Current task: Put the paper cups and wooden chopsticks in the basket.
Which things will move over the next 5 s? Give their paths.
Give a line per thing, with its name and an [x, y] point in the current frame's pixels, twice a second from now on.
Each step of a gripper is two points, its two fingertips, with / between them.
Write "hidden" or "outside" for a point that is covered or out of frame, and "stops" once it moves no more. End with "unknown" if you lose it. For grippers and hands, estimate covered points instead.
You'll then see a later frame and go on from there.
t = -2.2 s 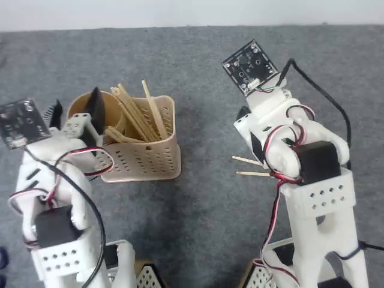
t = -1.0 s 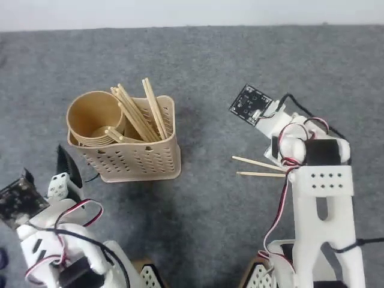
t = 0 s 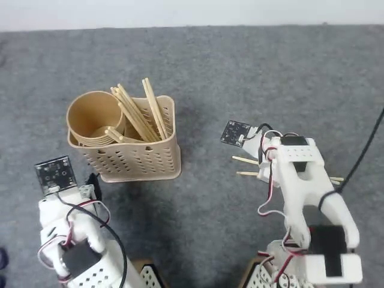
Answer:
wooden chopstick: [286, 170] [286, 167] [290, 143] [259, 90] [220, 68] [178, 73] [158, 90] [153, 109] [151, 117] stops
right gripper: [272, 172]/[279, 158] [273, 166]/[275, 163] [275, 139]/[278, 135] [249, 83]/[252, 79] [214, 38]/[224, 35] [171, 47]/[183, 45] [148, 69]/[162, 63] [139, 78]/[157, 66] [172, 88]/[195, 72] [235, 97]/[262, 80] [267, 123]/[288, 105]

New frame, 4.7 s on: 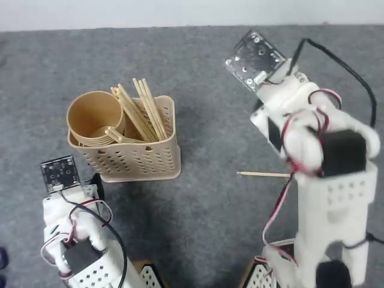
wooden chopstick: [290, 175] [290, 175] [290, 176] [290, 178] [290, 181] [289, 157] [278, 97] [237, 71] [174, 80] [151, 103] [152, 114]
right gripper: [260, 101]/[289, 83] [272, 138]/[287, 120] [279, 164]/[285, 148] [278, 173]/[282, 162] [278, 181]/[279, 175] [277, 155]/[279, 150] [266, 86]/[270, 82] [226, 51]/[233, 48] [165, 63]/[174, 59] [140, 80]/[155, 70] [146, 86]/[168, 72]

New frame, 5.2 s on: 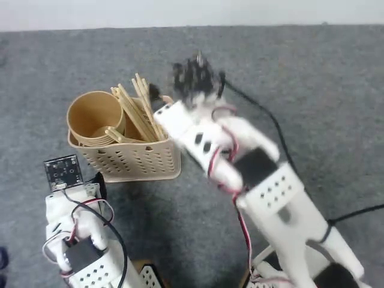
wooden chopstick: [151, 117] [151, 117] [152, 117] [166, 119] [212, 120] [225, 120] [224, 106] stops
wooden chopstick: [152, 114] [152, 114] [154, 114] [169, 116] [214, 117] [227, 118] [227, 105] stops
beige perforated basket: [127, 141] [127, 141] [128, 141] [142, 141] [191, 138] [211, 135] [208, 129] stops
stack of brown paper cups: [97, 121] [97, 121] [99, 122] [116, 126] [163, 137] [190, 132] [185, 115] stops
left gripper: [71, 182]/[100, 172] [71, 182]/[100, 172] [71, 182]/[100, 172] [71, 182]/[100, 172] [71, 182]/[99, 172] [71, 182]/[99, 172] [72, 181]/[100, 172] [79, 172]/[109, 165] [103, 143]/[138, 141] [109, 156]/[144, 156] [110, 163]/[143, 163]
right gripper: [151, 85]/[175, 71] [171, 116]/[192, 104] [166, 126]/[180, 119] [187, 121]/[192, 119] [236, 116]/[241, 115] [258, 115]/[264, 113] [255, 104]/[271, 100] [280, 78]/[313, 72] [310, 90]/[357, 90] [294, 149]/[332, 151] [290, 155]/[324, 157]

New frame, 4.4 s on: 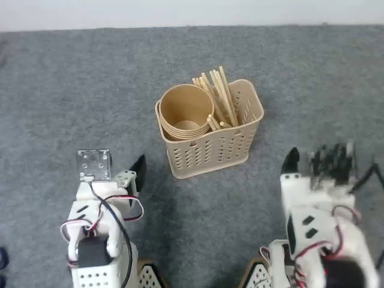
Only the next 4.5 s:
left gripper: [109, 155]/[144, 154] [110, 162]/[143, 162] [110, 168]/[143, 169] [112, 176]/[144, 177] [115, 182]/[146, 184] stops
right gripper: [295, 148]/[333, 150] [291, 154]/[326, 155] [287, 160]/[319, 161] [275, 173]/[305, 172] [265, 188]/[293, 185] [268, 196]/[296, 194] stops

